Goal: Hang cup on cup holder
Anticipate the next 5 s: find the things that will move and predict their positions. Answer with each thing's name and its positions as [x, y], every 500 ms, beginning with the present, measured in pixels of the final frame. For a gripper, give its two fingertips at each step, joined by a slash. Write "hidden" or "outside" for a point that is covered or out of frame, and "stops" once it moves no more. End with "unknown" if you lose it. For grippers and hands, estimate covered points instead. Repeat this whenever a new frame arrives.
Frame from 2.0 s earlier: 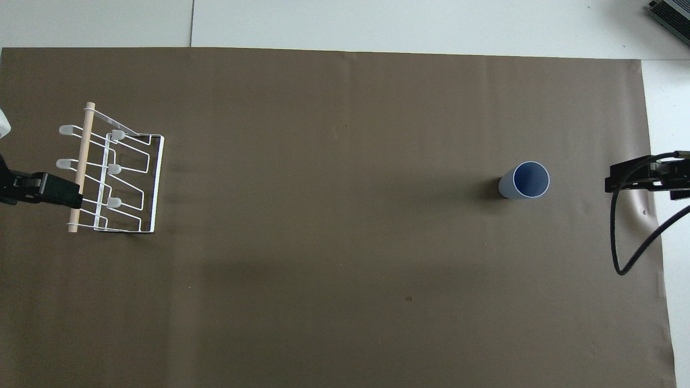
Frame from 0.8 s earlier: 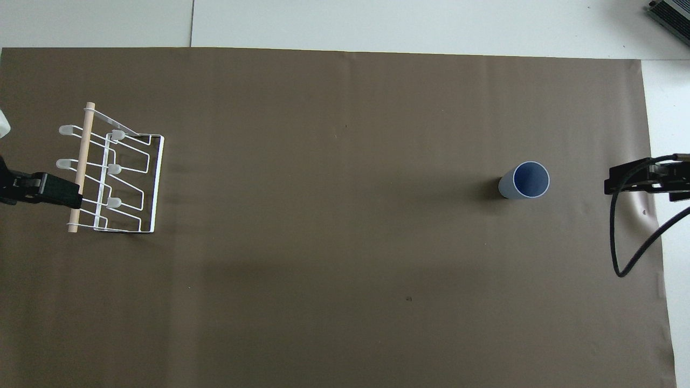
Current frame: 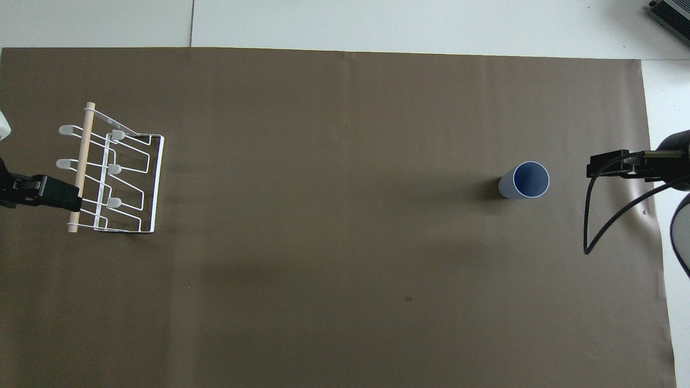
blue plastic cup: [524, 180] [524, 180] [524, 180] [524, 180] [524, 180] [523, 176] [522, 160] [497, 140] [465, 124] [452, 119] [430, 126]
robot's left gripper: [68, 205]/[7, 202] [68, 205]/[7, 202] [68, 205]/[7, 202] [68, 205]/[7, 202] [68, 205]/[7, 202] [68, 205]/[7, 203] [68, 205]/[7, 203] [68, 205]/[7, 203] [73, 204]/[13, 203] [114, 185]/[64, 206] [165, 135]/[135, 187]
robot's right gripper: [646, 175]/[591, 171] [613, 160]/[566, 164] [587, 158]/[545, 166] [568, 162]/[530, 171] [559, 166]/[529, 173] [542, 170]/[540, 171] [544, 156]/[542, 157] [520, 135]/[518, 135] [487, 128]/[486, 128] [469, 130]/[469, 129] [459, 139]/[459, 138]

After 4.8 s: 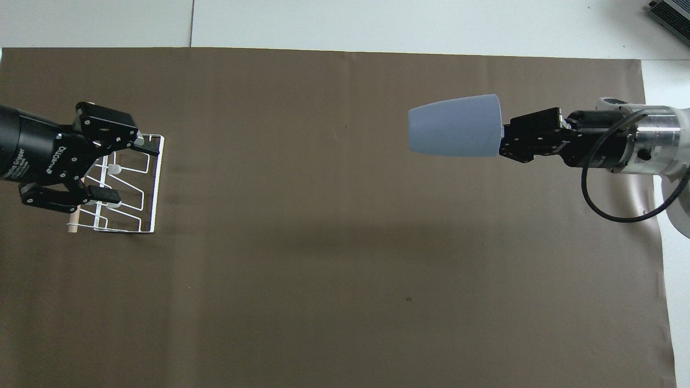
blue plastic cup: [456, 126] [378, 126] [347, 132] [348, 137] [348, 137] [348, 137] [348, 137] [336, 135] [291, 143] [220, 147] [167, 145]
robot's left gripper: [146, 152]/[109, 195] [217, 117]/[197, 179] [248, 81]/[258, 151] [283, 100]/[299, 160] [316, 108]/[332, 165] [331, 112]/[344, 162] [331, 113]/[341, 162] [319, 109]/[326, 158] [280, 117]/[279, 164] [202, 117]/[196, 160] [155, 123]/[142, 161]
robot's right gripper: [469, 137]/[469, 136] [395, 141]/[395, 140] [373, 145]/[373, 143] [373, 150]/[373, 148] [374, 150]/[374, 149] [375, 150]/[375, 148] [374, 150]/[374, 148] [376, 155]/[374, 142] [394, 170]/[386, 155] [454, 167]/[424, 162] [515, 151]/[473, 160]

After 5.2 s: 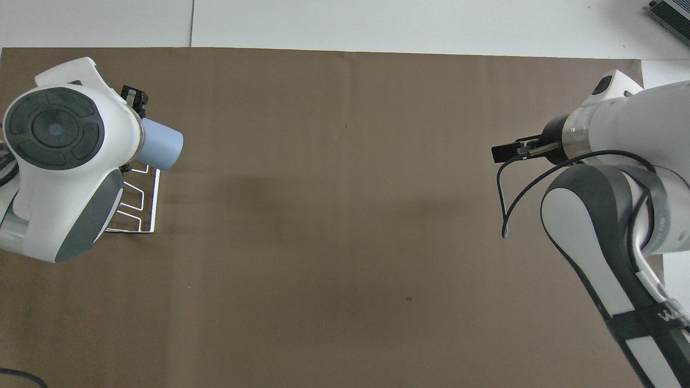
blue plastic cup: [152, 142] hidden hidden hidden hidden [133, 142] stops
robot's left gripper: [136, 116]/[124, 155] [100, 99]/[90, 139] [71, 95]/[61, 135] [88, 100]/[76, 137] [98, 96]/[82, 141] [118, 94]/[96, 137] [127, 104]/[91, 142] [118, 151]/[61, 168] [92, 180]/[32, 181] [78, 200]/[18, 197] [74, 199]/[14, 198]
robot's right gripper: [539, 143]/[496, 152] [599, 133]/[551, 139] [670, 148]/[613, 149] [676, 170]/[617, 165] [681, 181]/[623, 175] [672, 183]/[614, 176] stops

